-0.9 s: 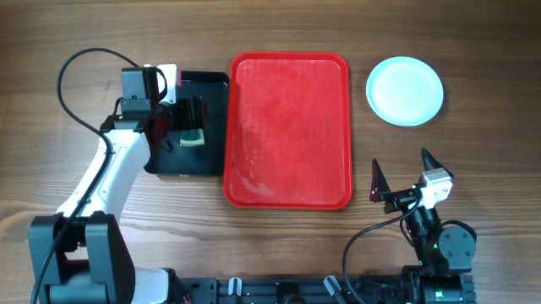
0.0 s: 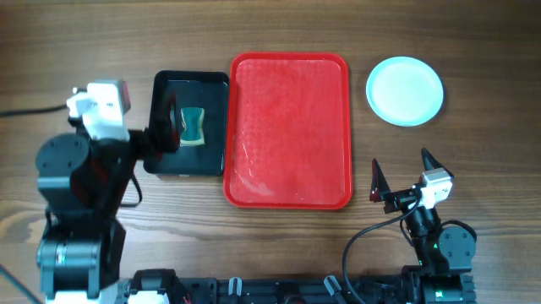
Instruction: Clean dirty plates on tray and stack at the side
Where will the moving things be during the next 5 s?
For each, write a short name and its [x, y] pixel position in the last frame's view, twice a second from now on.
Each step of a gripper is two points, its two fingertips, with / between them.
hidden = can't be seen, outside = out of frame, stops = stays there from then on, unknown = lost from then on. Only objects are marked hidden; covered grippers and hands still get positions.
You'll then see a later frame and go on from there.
robot's left gripper: [117, 94]/[172, 97] [107, 182]/[167, 189] [113, 211]/[172, 220] [103, 158]/[165, 169] [120, 145]/[174, 154] [137, 147]/[182, 152] [150, 161]/[189, 158] stops

